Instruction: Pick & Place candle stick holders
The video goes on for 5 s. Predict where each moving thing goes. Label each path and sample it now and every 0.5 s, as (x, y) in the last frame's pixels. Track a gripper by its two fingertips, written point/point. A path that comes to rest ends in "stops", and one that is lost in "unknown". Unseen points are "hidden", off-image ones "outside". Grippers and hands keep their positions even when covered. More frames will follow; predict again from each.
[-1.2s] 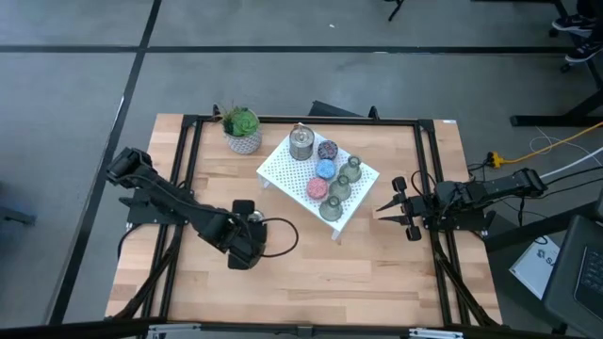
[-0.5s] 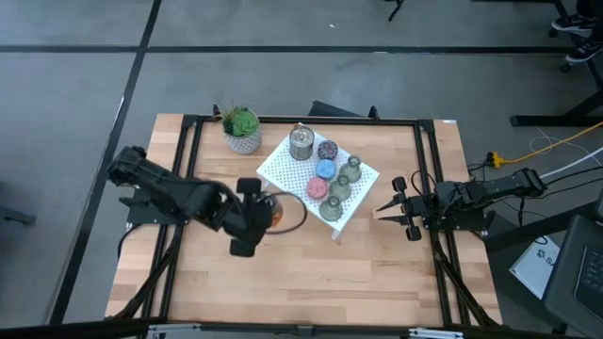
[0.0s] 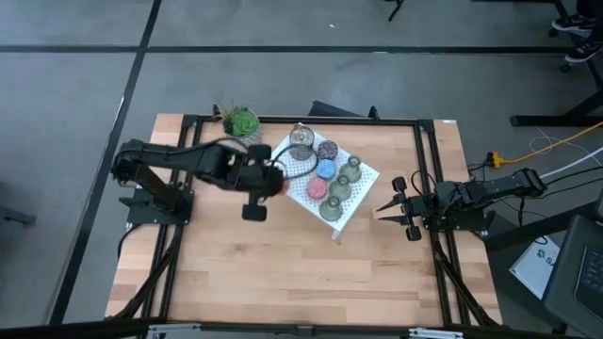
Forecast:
tin can with orange label: (277, 180) (282, 163) stops
robot's left gripper: (273, 186)/(273, 186) (281, 166)/(281, 167) (283, 166)/(283, 167) (276, 171)/(275, 179) (268, 176)/(267, 184) (252, 164)/(254, 171) (250, 172)/(251, 179) (247, 176)/(247, 183) (245, 184)/(246, 191) stops
robot's right gripper: (378, 218)/(377, 212) (378, 218)/(377, 212) (378, 218)/(377, 212) (378, 218)/(377, 212) (378, 218)/(377, 212) (378, 218)/(377, 212) (378, 218)/(377, 212) (385, 227)/(382, 221) (385, 227)/(382, 221) (385, 226)/(382, 221) (376, 206)/(375, 200)

